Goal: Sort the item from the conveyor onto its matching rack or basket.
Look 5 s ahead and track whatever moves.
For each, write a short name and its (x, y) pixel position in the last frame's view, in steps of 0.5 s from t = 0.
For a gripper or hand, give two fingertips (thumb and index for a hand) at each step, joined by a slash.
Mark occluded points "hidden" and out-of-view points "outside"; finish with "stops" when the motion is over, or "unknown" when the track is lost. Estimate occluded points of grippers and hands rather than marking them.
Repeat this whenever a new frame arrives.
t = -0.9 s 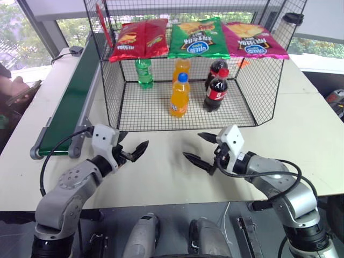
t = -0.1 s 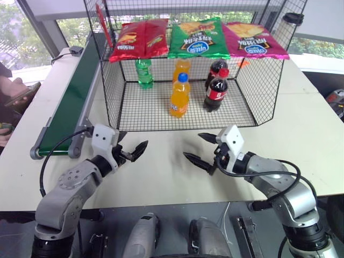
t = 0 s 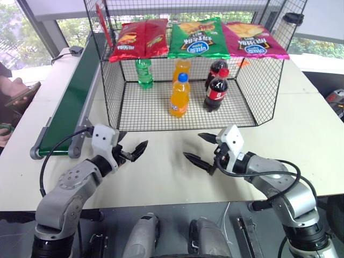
green soda bottle with yellow cap: (4, 130) (33, 74) (76, 32) (83, 42) (77, 54) (69, 71) (61, 88) (53, 105) (59, 116) (103, 115) (137, 108)
left gripper: (127, 132)/(148, 140) (125, 129)/(147, 138) (123, 128)/(145, 137) (121, 128)/(144, 137) (102, 122)/(128, 128) (61, 118)/(94, 117) (53, 118)/(86, 116) (45, 118)/(77, 114) (54, 117)/(85, 117) (99, 117)/(127, 121) (131, 112)/(154, 114)
right gripper: (197, 134)/(183, 152) (197, 134)/(183, 152) (197, 134)/(182, 152) (198, 134)/(183, 152) (198, 133)/(184, 152) (192, 131)/(179, 153) (190, 133)/(178, 156) (188, 134)/(176, 159) (187, 135)/(175, 160) (190, 135)/(177, 159) (192, 135)/(180, 158)
hand on the left: (8, 130)/(12, 134) (34, 66)/(43, 75) (76, 18)/(86, 31) (87, 28)/(94, 40) outside outside outside outside outside outside outside

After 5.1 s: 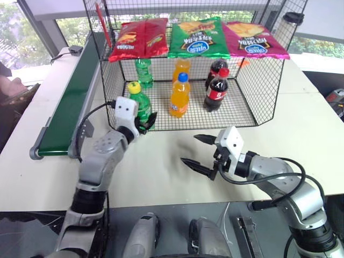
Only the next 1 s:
green soda bottle with yellow cap: (141, 106) (149, 97) (146, 102)
left gripper: (135, 110)/(157, 112) (142, 101)/(163, 101) (133, 102)/(161, 101)

